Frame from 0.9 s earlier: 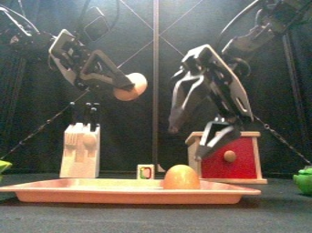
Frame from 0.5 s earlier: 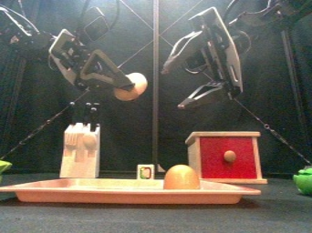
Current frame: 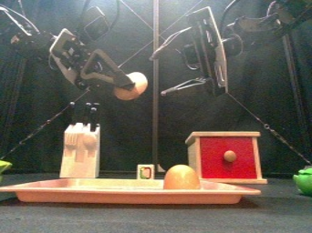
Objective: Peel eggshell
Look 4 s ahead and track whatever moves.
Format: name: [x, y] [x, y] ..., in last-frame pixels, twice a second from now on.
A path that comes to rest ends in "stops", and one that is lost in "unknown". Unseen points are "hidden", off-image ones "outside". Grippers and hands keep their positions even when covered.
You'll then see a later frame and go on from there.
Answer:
robot's right gripper: [172, 71] [162, 81] [151, 81] [150, 81] [148, 82] [148, 82] [148, 82] [148, 82] [151, 82]

